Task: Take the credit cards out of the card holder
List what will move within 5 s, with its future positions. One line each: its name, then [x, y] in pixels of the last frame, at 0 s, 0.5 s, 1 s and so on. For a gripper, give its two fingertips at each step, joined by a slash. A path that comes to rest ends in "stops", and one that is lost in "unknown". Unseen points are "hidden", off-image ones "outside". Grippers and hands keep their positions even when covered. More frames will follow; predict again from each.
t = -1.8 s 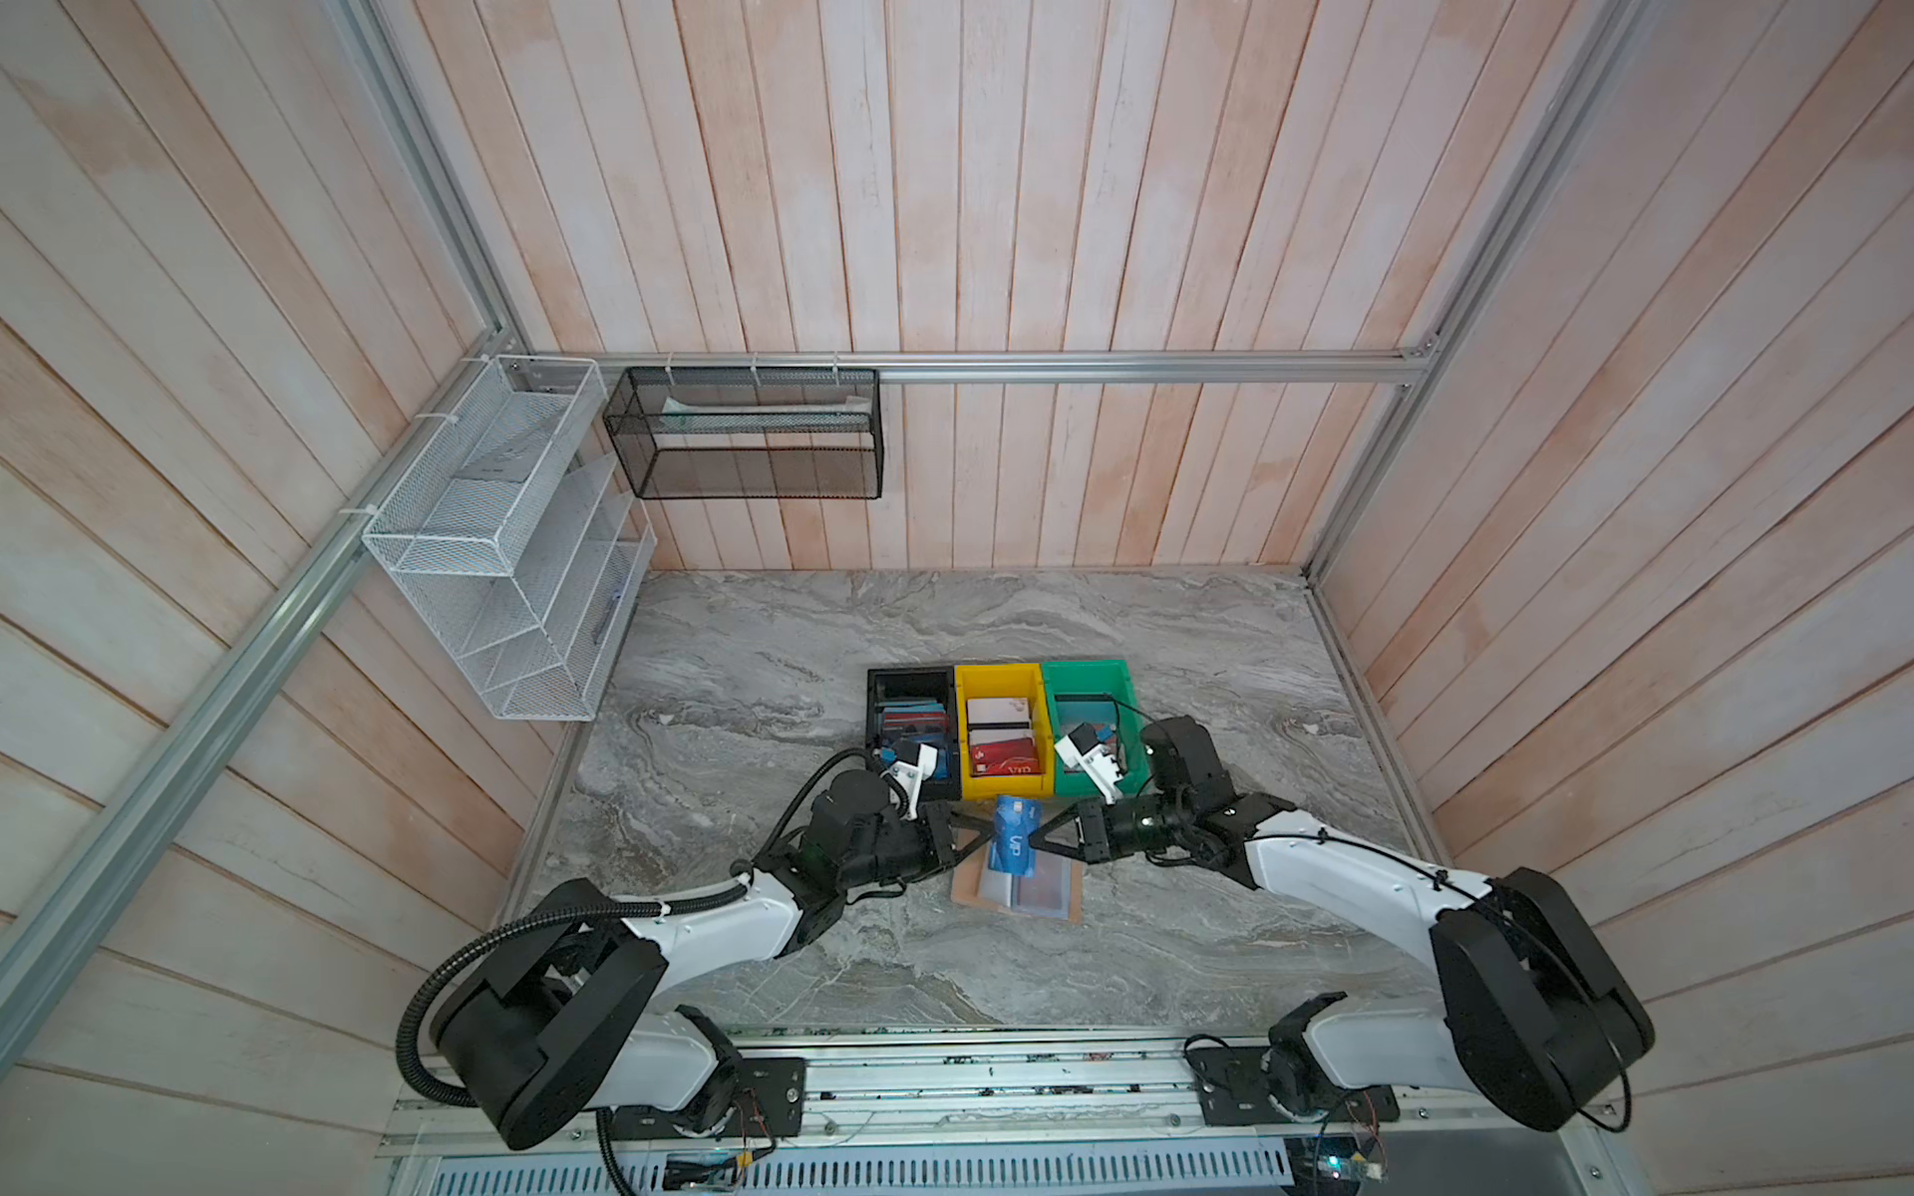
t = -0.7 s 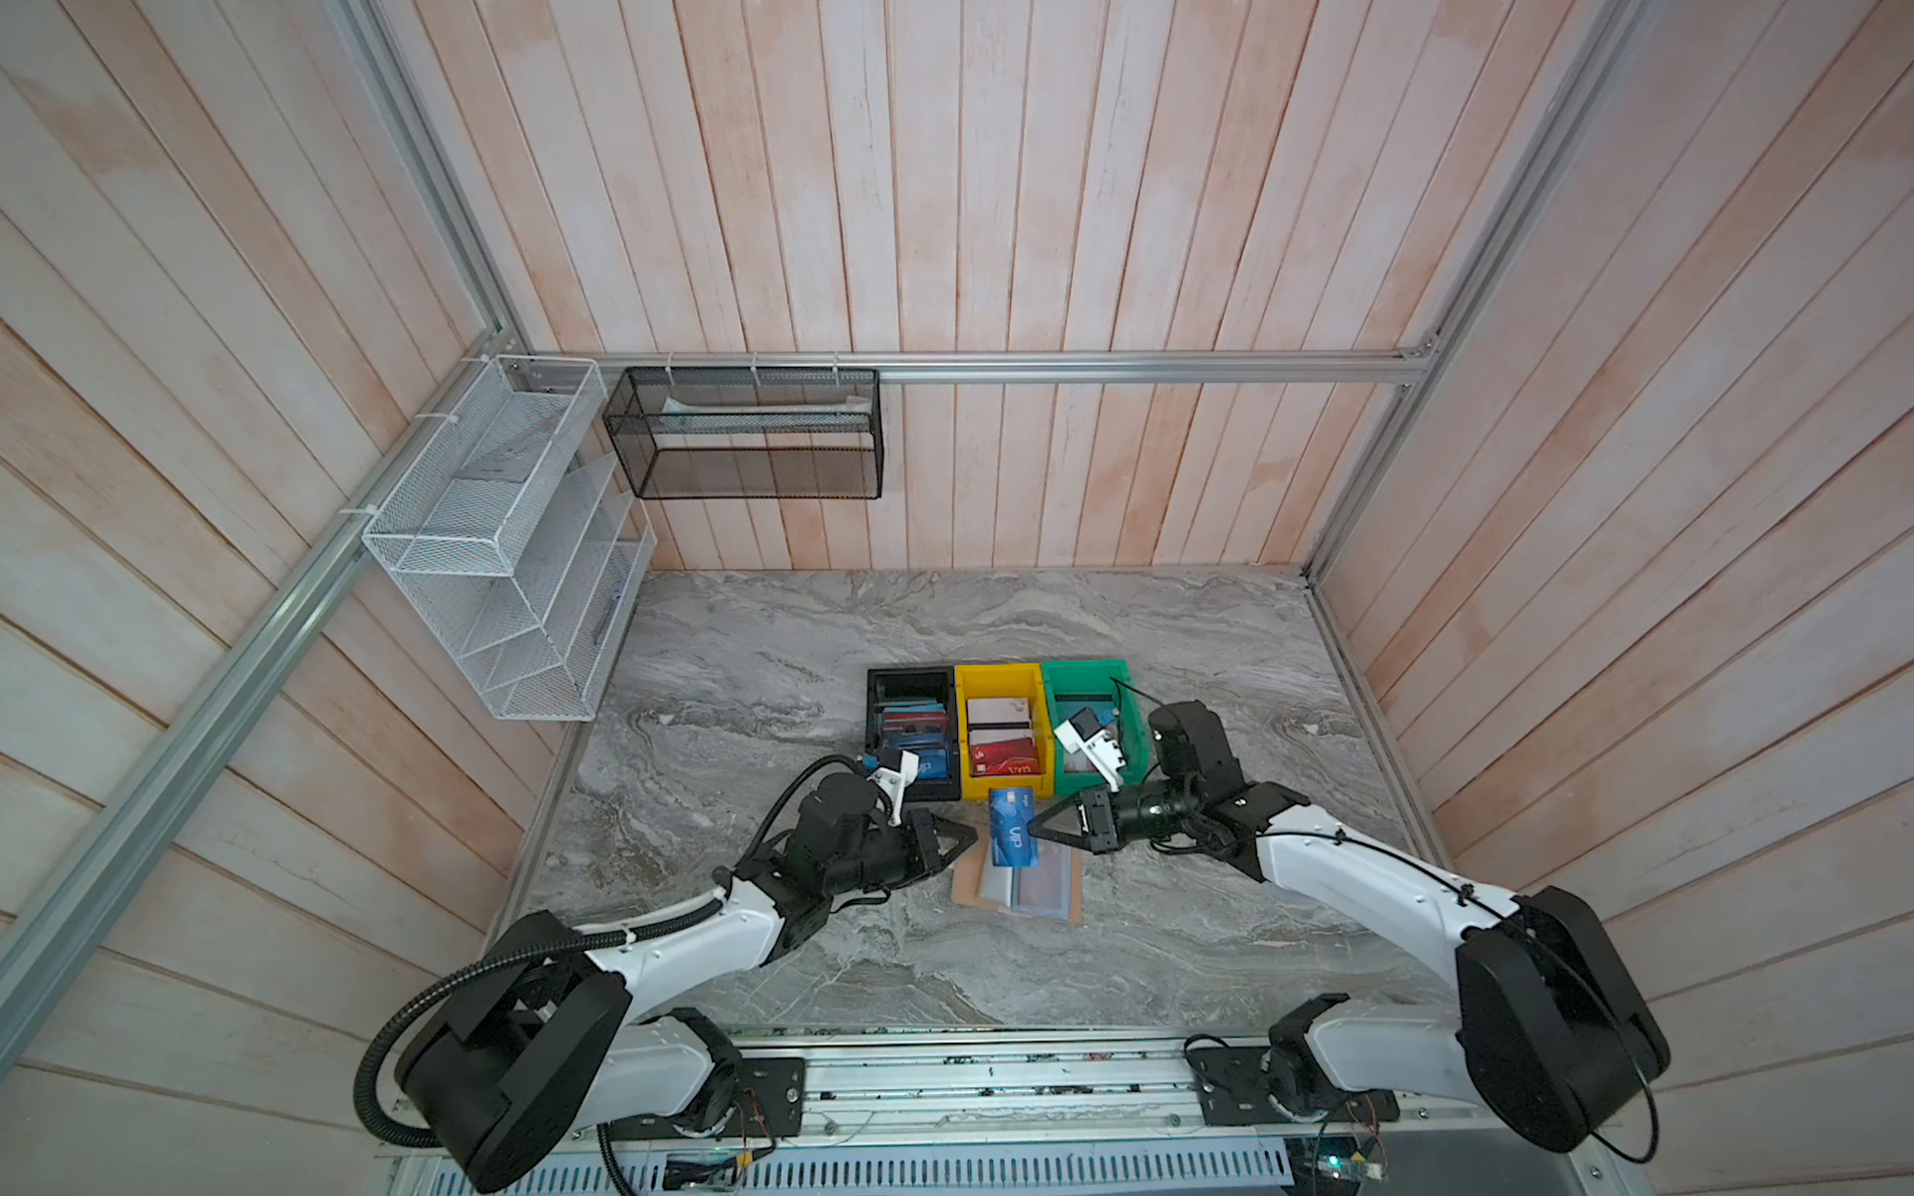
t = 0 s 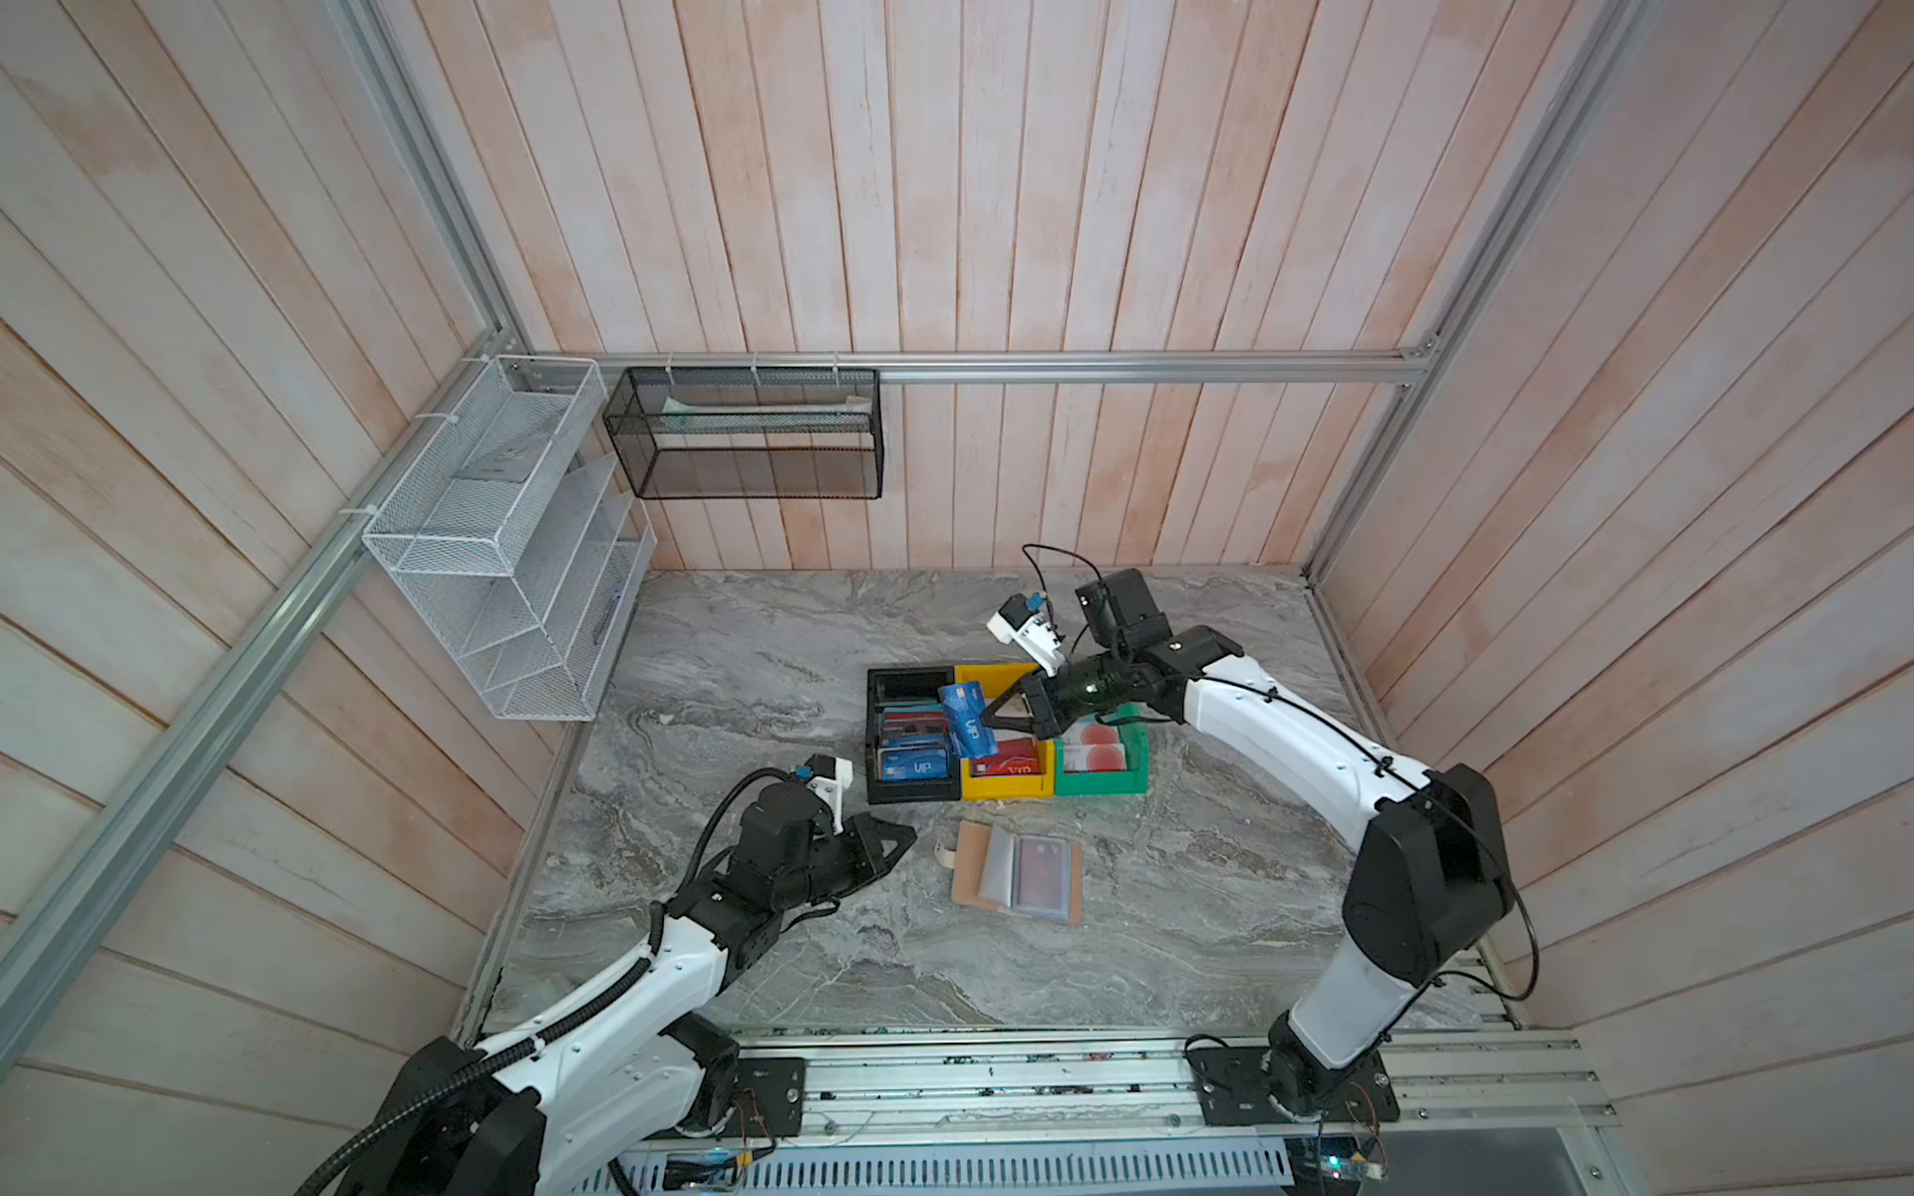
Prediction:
blue credit card: [966, 721] [935, 699] [915, 690] [915, 727] [913, 750] stops
robot's left gripper: [909, 838]/[915, 835] [894, 838]/[900, 835] [887, 834]/[892, 830] [882, 832]/[888, 828] [872, 840]/[878, 836] [871, 839]/[877, 835] [870, 839]/[876, 835] [869, 843]/[875, 839] [885, 840]/[890, 838] [975, 833]/[976, 832] [1003, 847]/[1004, 847]
robot's right gripper: [981, 719]/[982, 719] [931, 704]/[931, 704] [926, 691]/[927, 690] [925, 733]/[925, 732] [926, 753]/[926, 753] [922, 758]/[922, 757] [919, 765]/[919, 764] [915, 754]/[917, 741] [969, 752]/[976, 739] [1055, 860]/[1063, 855] [1056, 861]/[1059, 860]

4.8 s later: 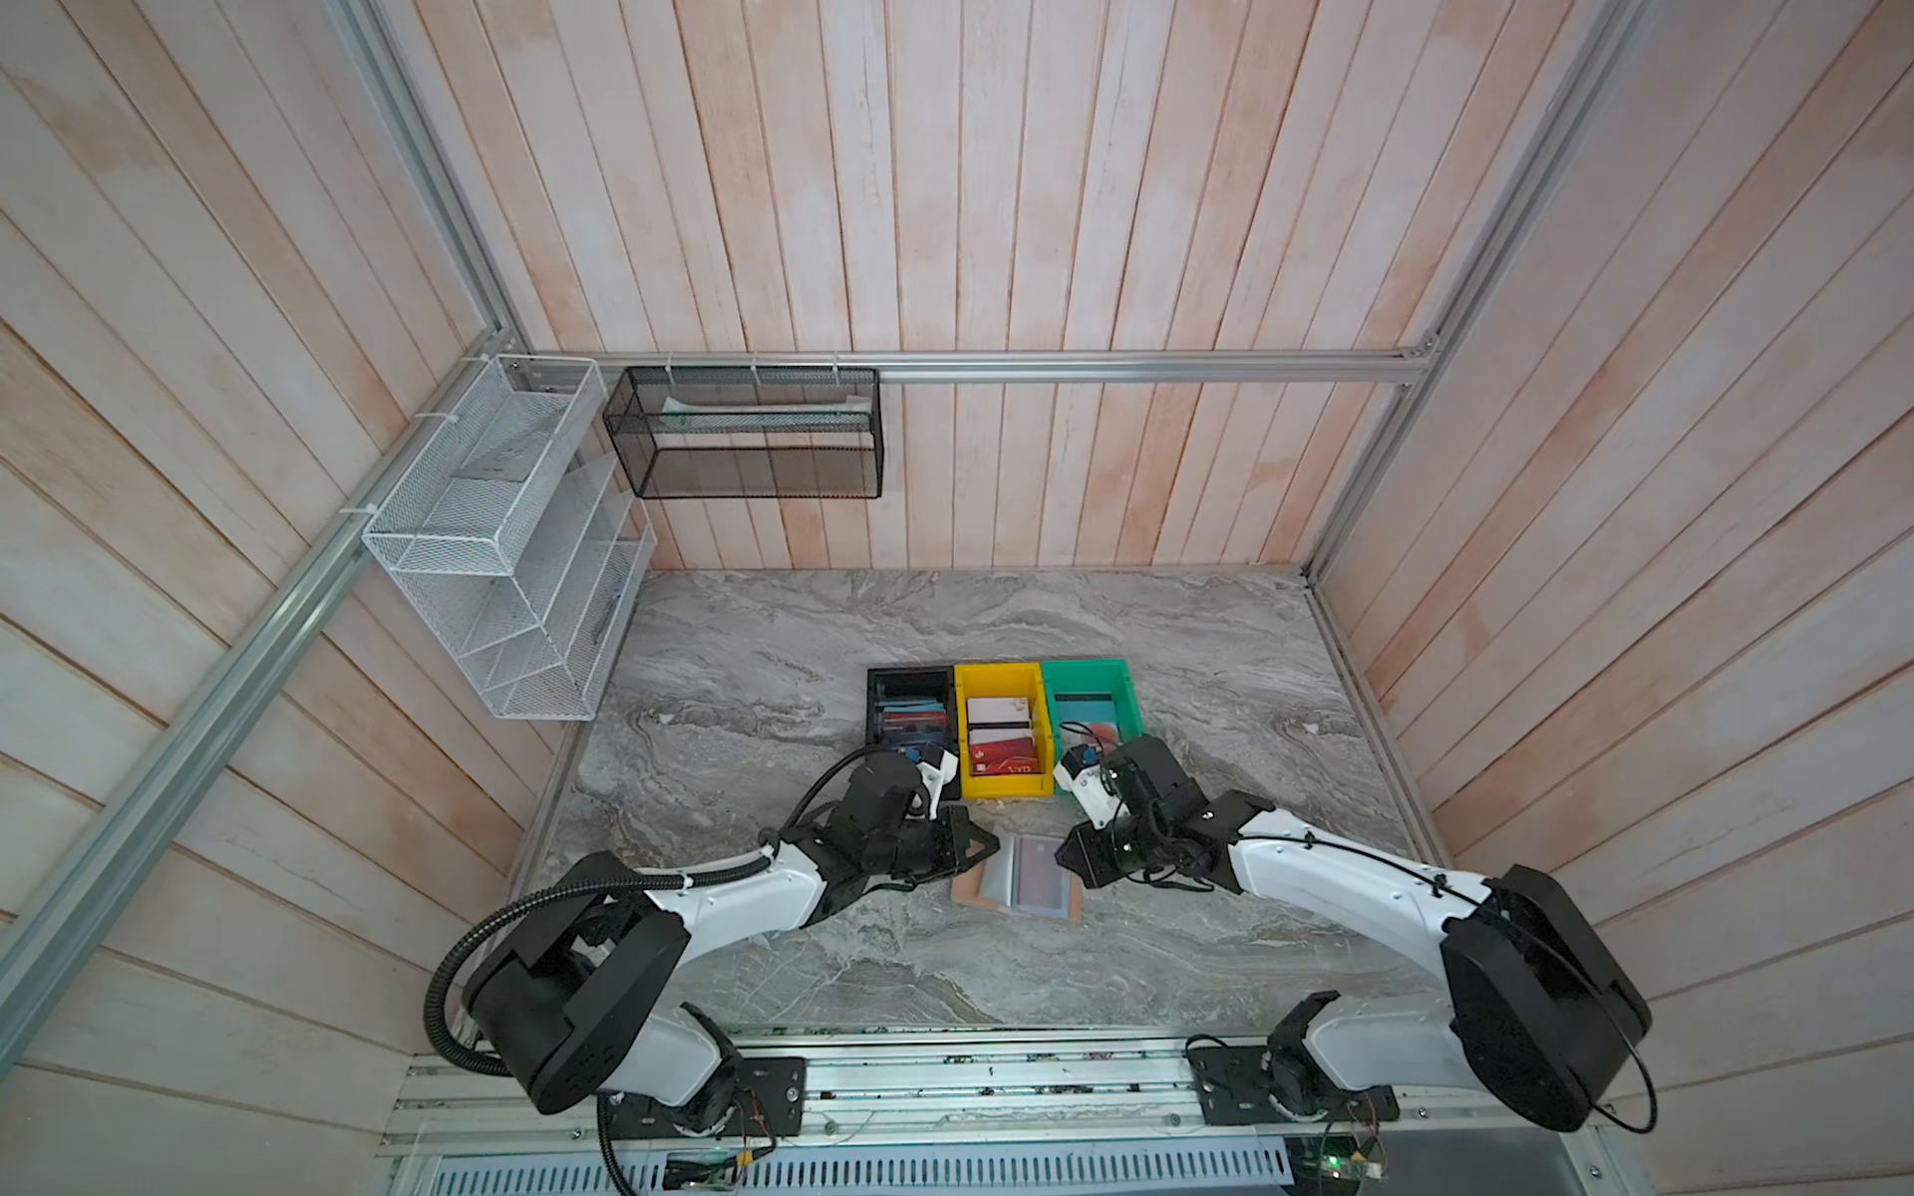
tan card holder with clear sleeves: [1017, 873] [1011, 874] [1005, 875] [999, 876] [988, 878] stops
robot's left gripper: [997, 845]/[998, 845] [994, 866]/[995, 866] [978, 877]/[979, 877] [974, 879]/[974, 879] [972, 880]/[972, 880] [972, 880]/[972, 880] [970, 880]/[971, 880] [943, 884]/[944, 884] stops
robot's right gripper: [1058, 858]/[1064, 856] [1058, 868]/[1059, 868] [1052, 867]/[1053, 866] [1032, 862]/[1032, 861] [1019, 868]/[1019, 867] [1028, 874]/[1028, 874] [1015, 873]/[1015, 873] [1011, 876]/[1011, 876] [1009, 880]/[1011, 879] [1000, 883]/[1002, 881] [1021, 875]/[1025, 873]

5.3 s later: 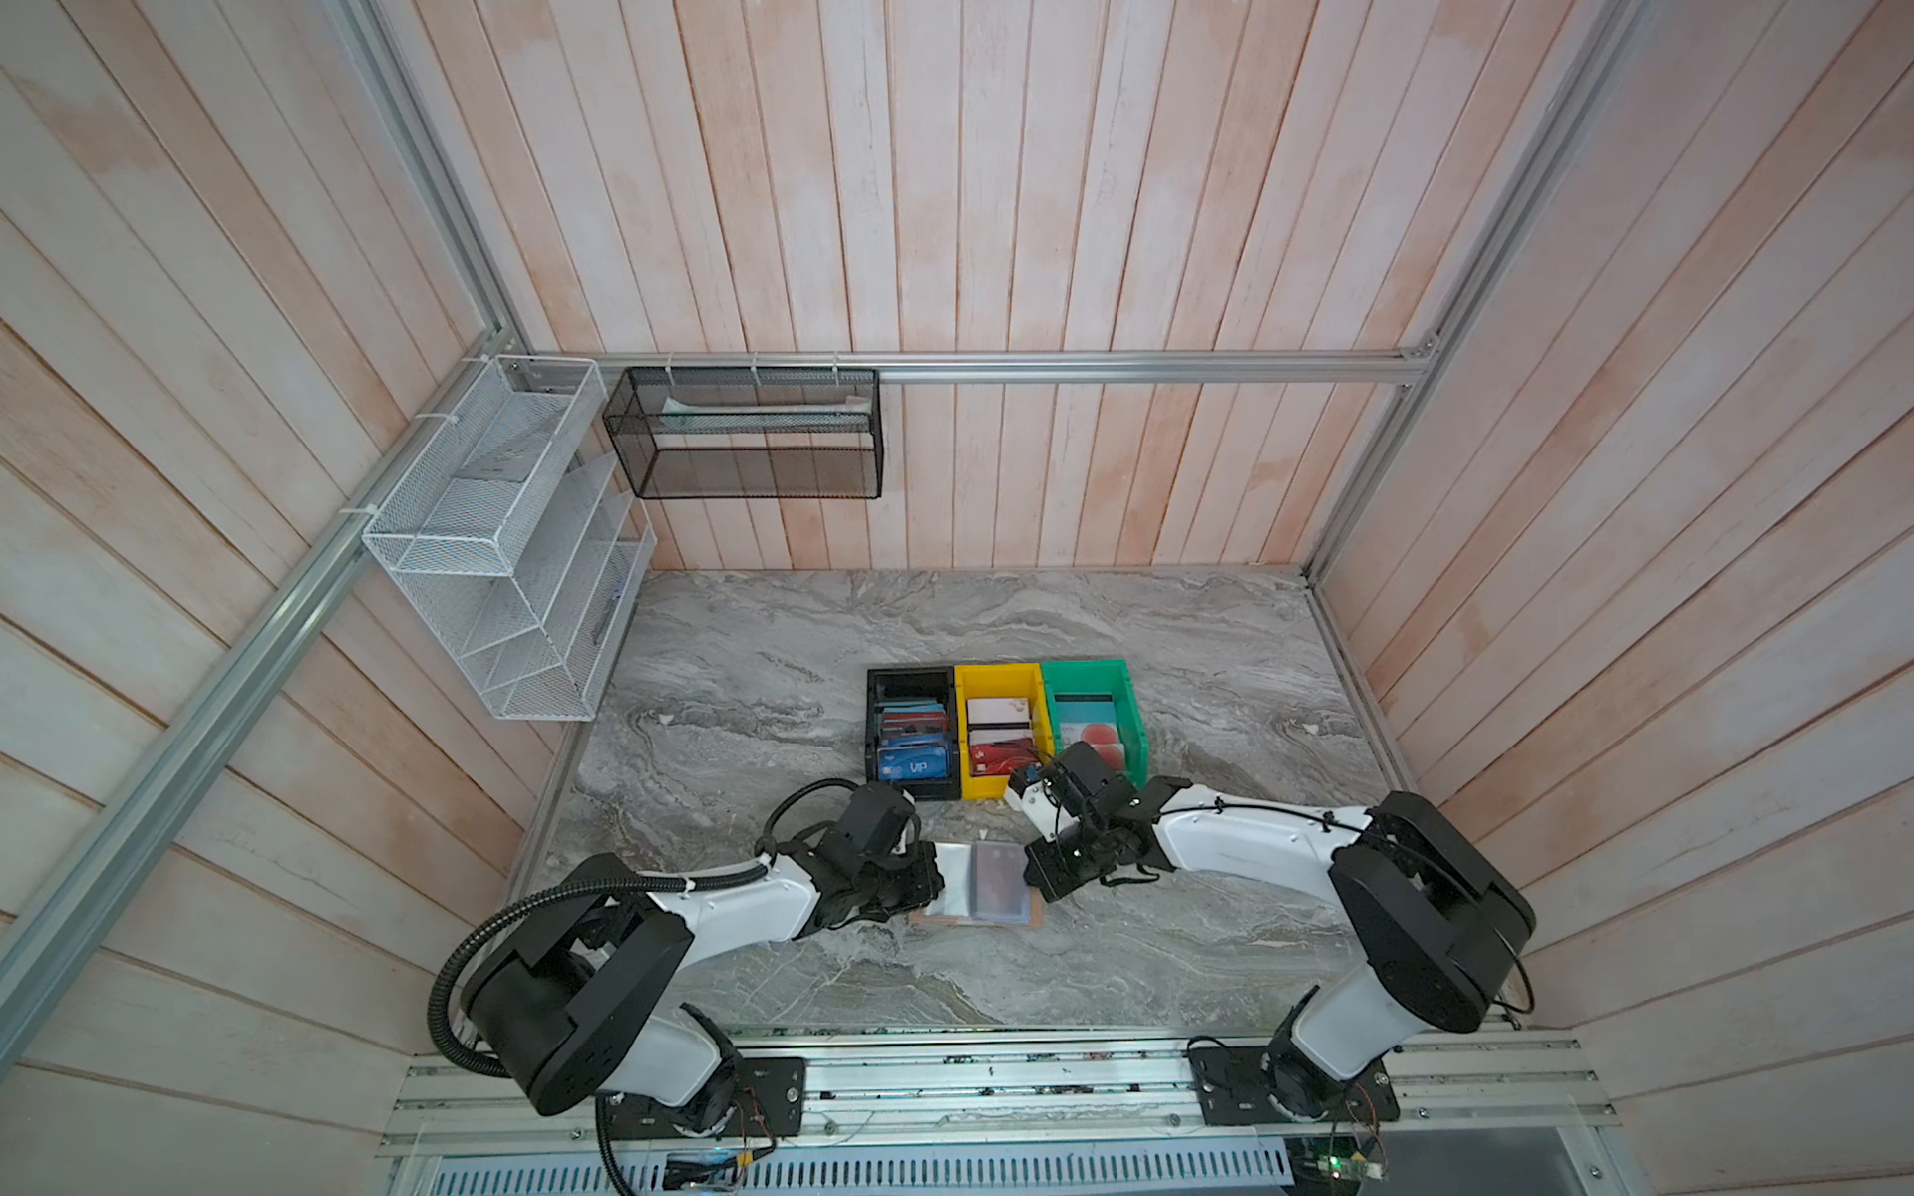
robot's left gripper: [941, 885]/[941, 885] [941, 885]/[941, 885] [931, 890]/[932, 889] [937, 886]/[938, 886] [940, 885]/[940, 884] [897, 878]/[897, 878] [924, 886]/[926, 885] [940, 887]/[944, 885] stops

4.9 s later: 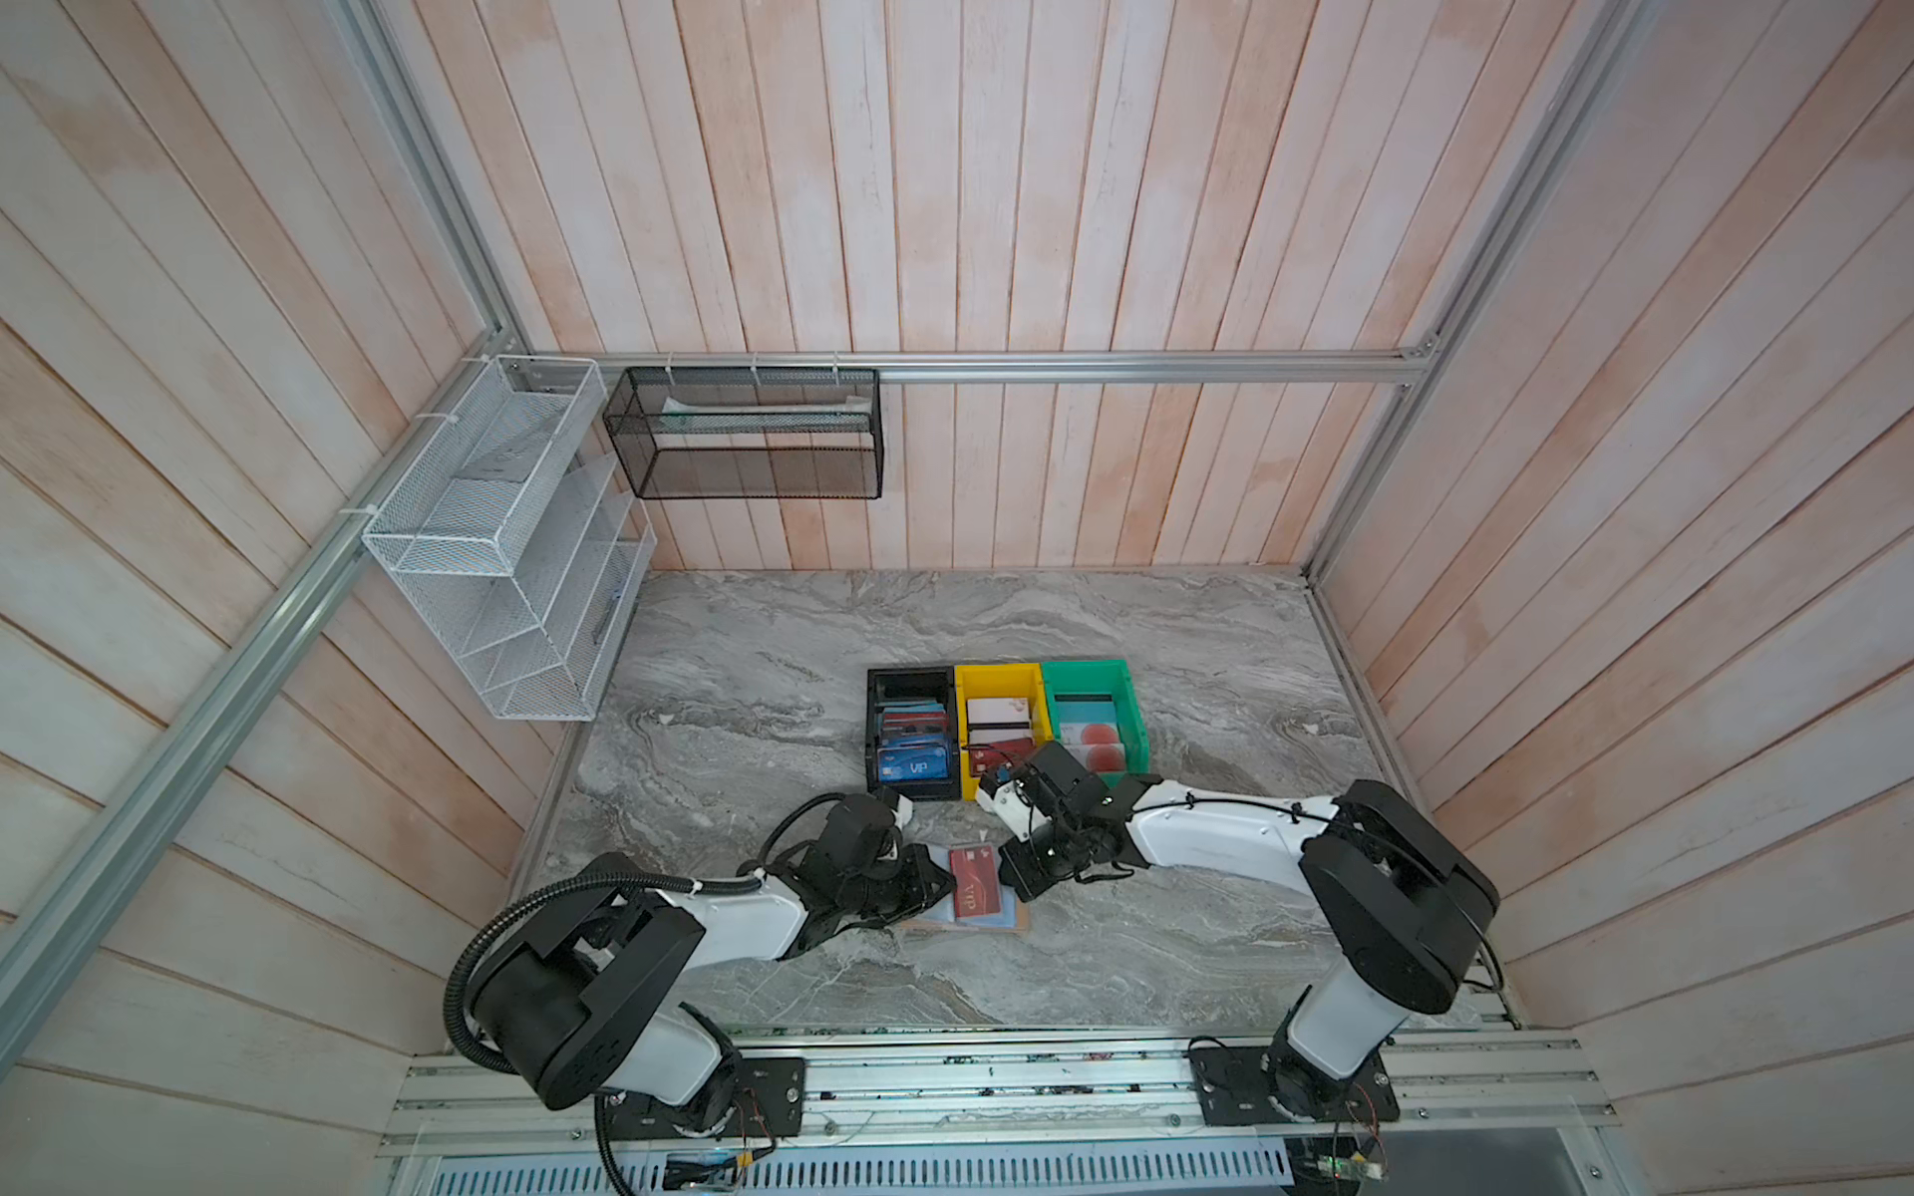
red credit card: [972, 882] [975, 882] [954, 882] [936, 885] [927, 880] [913, 879] [921, 862] [936, 858] [934, 858] [941, 829] [955, 780]
robot's left gripper: [951, 886]/[955, 884] [955, 883]/[955, 883] [939, 884]/[939, 884] [916, 887]/[916, 887] [914, 881]/[914, 881] [896, 882]/[896, 881] [903, 862]/[903, 862] stops
robot's right gripper: [1002, 879]/[1003, 878] [1002, 879]/[1003, 878] [1001, 880]/[1003, 878] [1000, 886]/[1005, 882] [990, 857]/[999, 851] [972, 877]/[979, 871] [958, 876]/[966, 871] [942, 867]/[950, 861] [945, 862]/[950, 858] [943, 856]/[943, 856] [955, 821]/[955, 820]

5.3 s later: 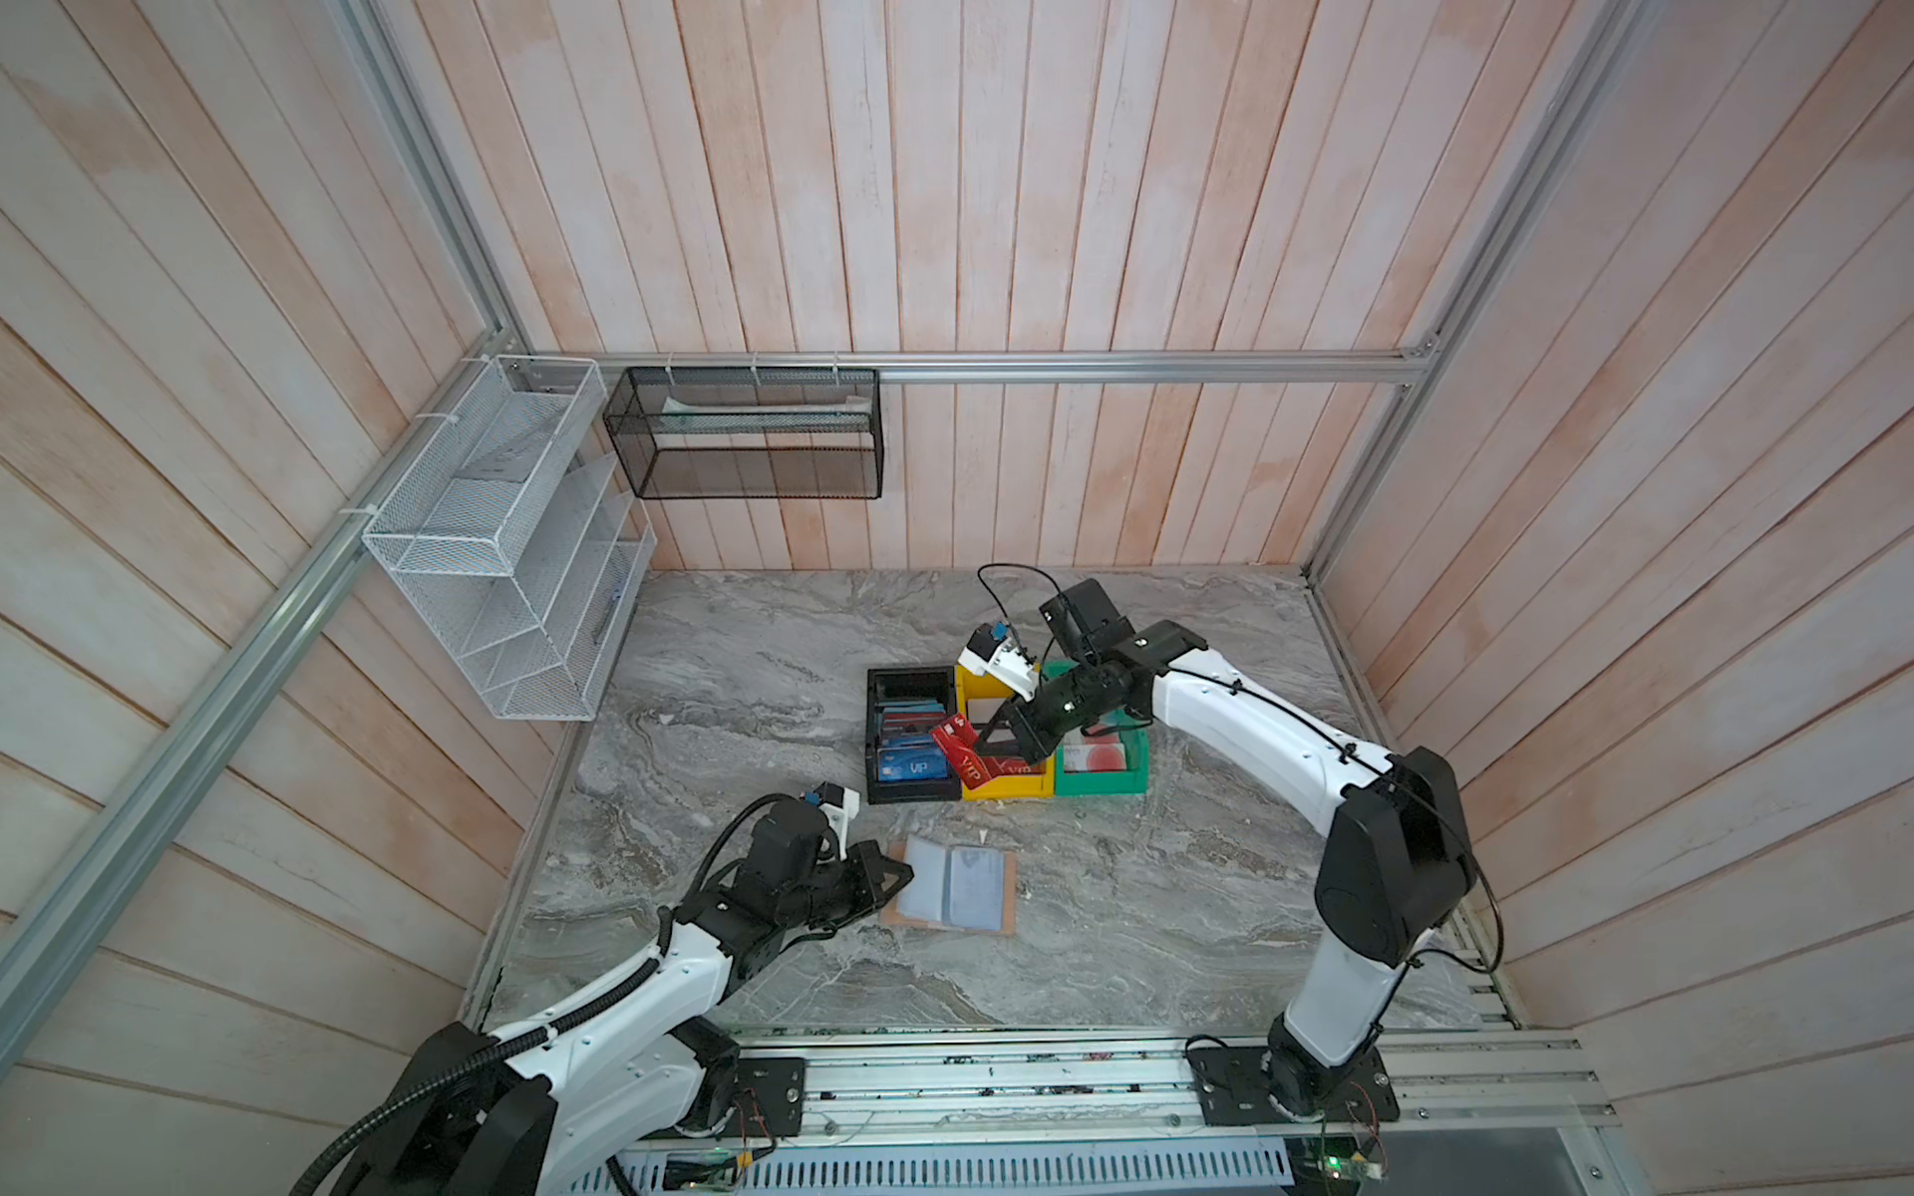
red credit card: [963, 750] [1005, 703] [1007, 721] [1005, 747] stops
robot's right gripper: [975, 750]/[975, 750] [1011, 703]/[1011, 702] [1018, 722]/[1018, 722] [1010, 756]/[1010, 756] [1008, 767]/[1008, 766] [1009, 765]/[1009, 763] [1009, 744]/[1010, 731] [1005, 721]/[1009, 714] [1012, 886]/[1012, 885] [998, 892]/[999, 892] [996, 881]/[996, 881]

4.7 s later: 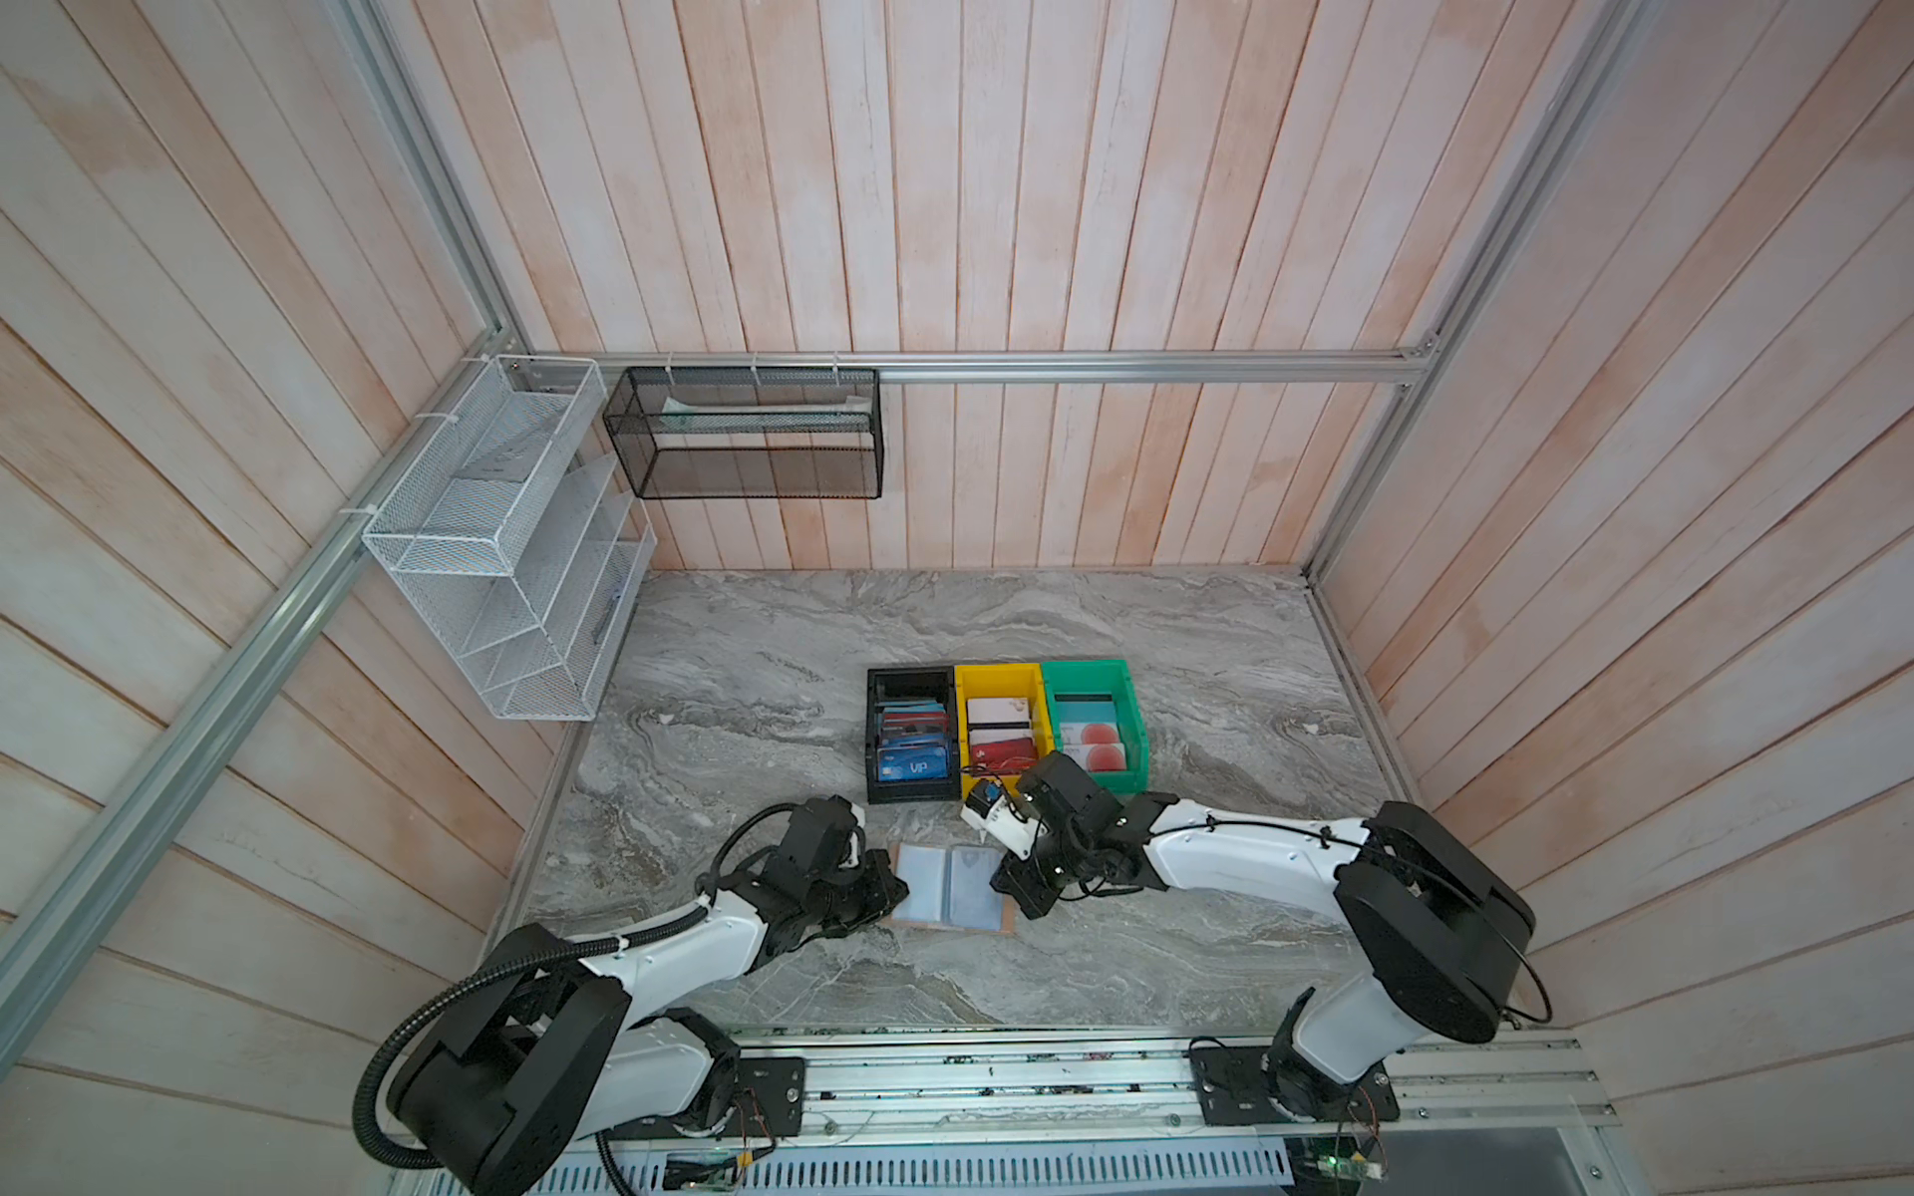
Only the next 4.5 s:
robot's right gripper: [993, 885]/[994, 885] [996, 881]/[997, 880] [980, 879]/[980, 878] [975, 881]/[975, 880] [939, 870]/[939, 869] [909, 869]/[909, 869] [937, 877]/[937, 876] [976, 884]/[977, 883] stops

